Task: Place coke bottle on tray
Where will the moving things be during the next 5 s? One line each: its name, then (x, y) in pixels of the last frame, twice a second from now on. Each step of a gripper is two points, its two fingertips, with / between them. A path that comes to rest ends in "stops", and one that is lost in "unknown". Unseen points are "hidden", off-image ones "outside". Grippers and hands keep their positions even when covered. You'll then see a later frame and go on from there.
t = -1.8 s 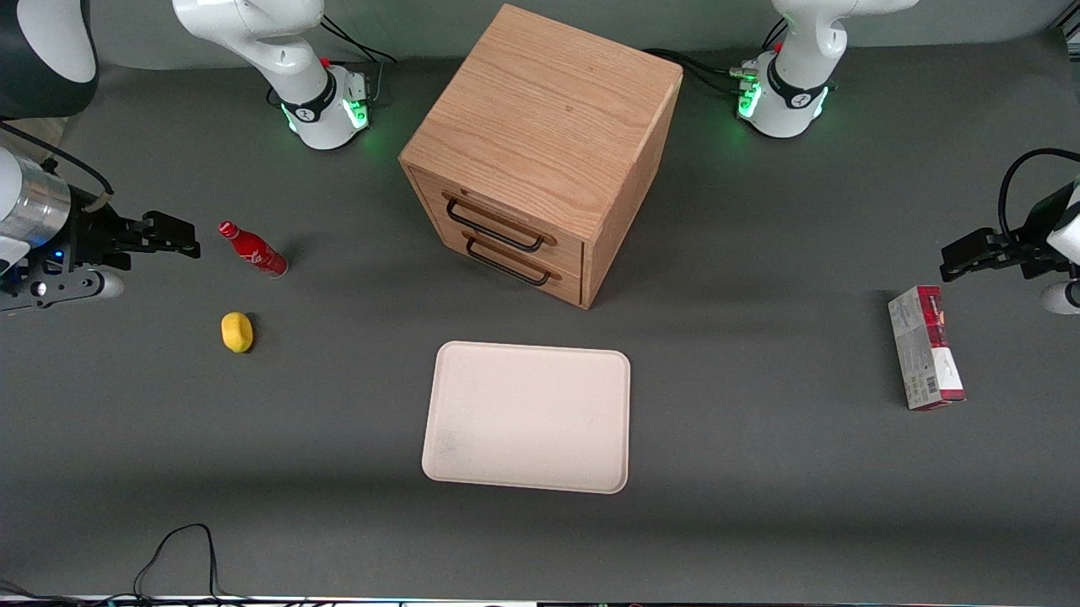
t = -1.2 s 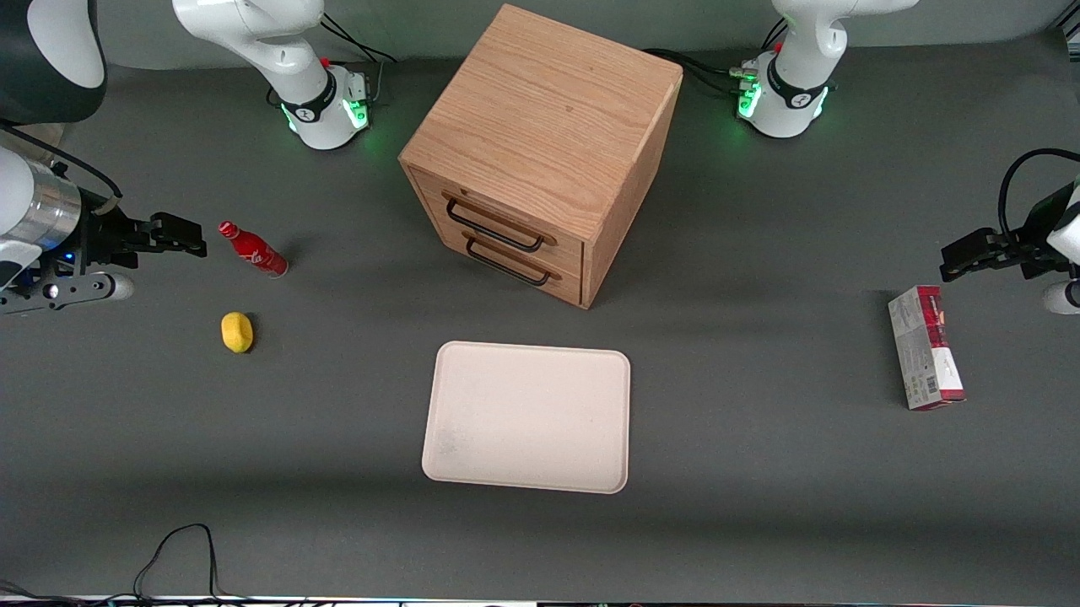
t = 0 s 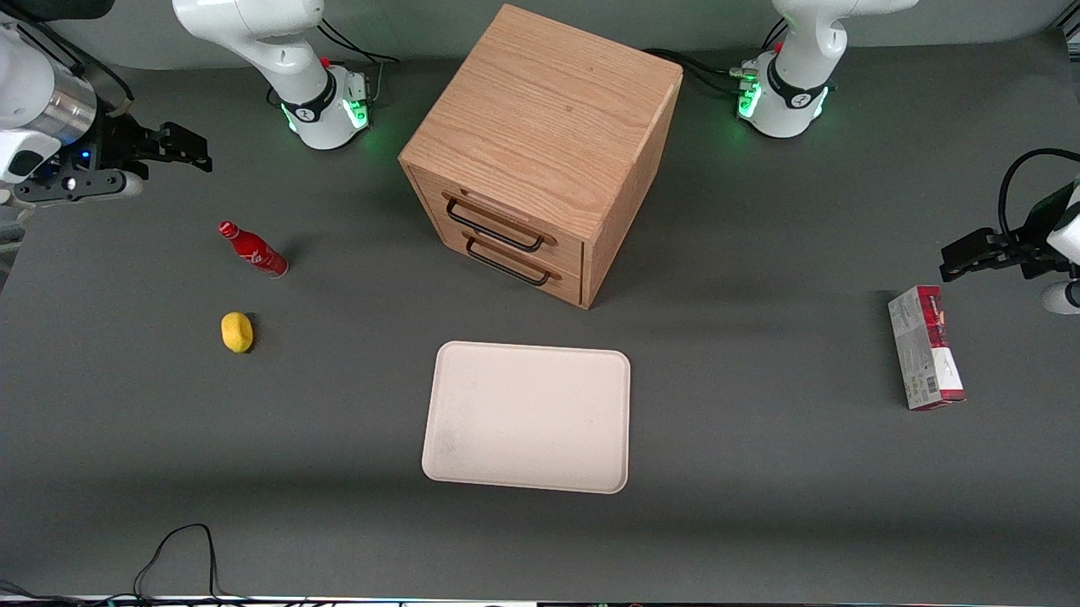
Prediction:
red coke bottle: (255, 250) (255, 250) (255, 250) (255, 250) (255, 250) (254, 250) (252, 250) (243, 248) (202, 245) (153, 258) (189, 304)
gripper: (151, 174)/(209, 166) (174, 212)/(225, 208) (196, 227)/(243, 222) (204, 229)/(250, 223) (206, 231)/(251, 226) (215, 232)/(248, 227) (221, 232)/(236, 230) (220, 231)/(235, 229) (162, 220)/(180, 218) (95, 240)/(117, 238) (129, 281)/(151, 279)

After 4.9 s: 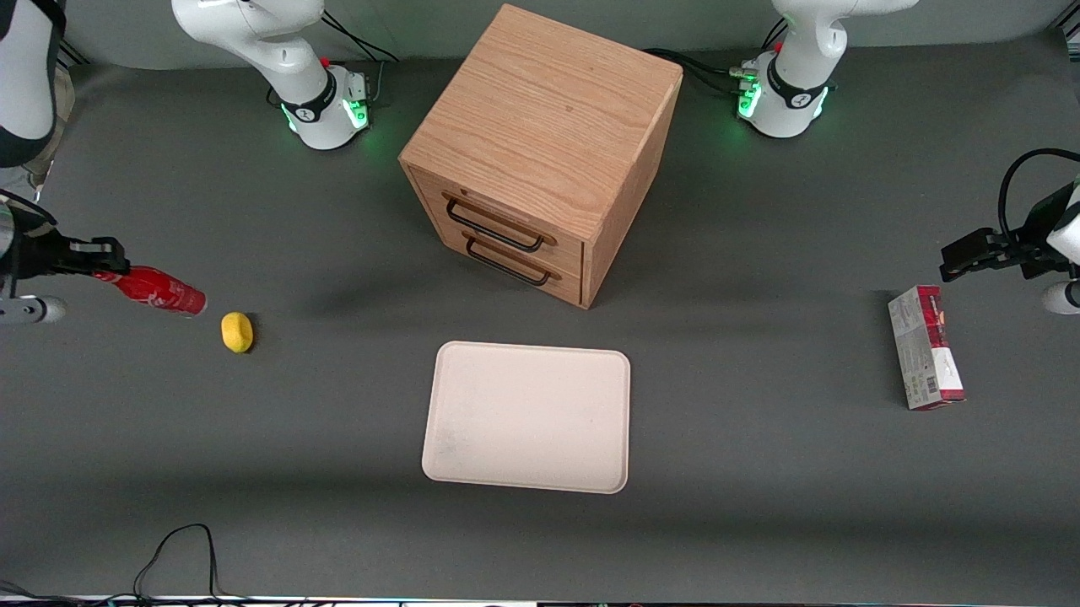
red coke bottle: (157, 288) (291, 354) (380, 416) (421, 428) (432, 431) (441, 435) (450, 438) stops
gripper: (107, 270)/(129, 268) (248, 339)/(268, 341) (349, 397)/(366, 404) (395, 404)/(411, 412) (422, 414)/(437, 422) (424, 416)/(441, 425) (408, 408)/(452, 433) (353, 377)/(405, 396) (224, 296)/(283, 299) (157, 225)/(218, 220) (158, 223)/(218, 217)

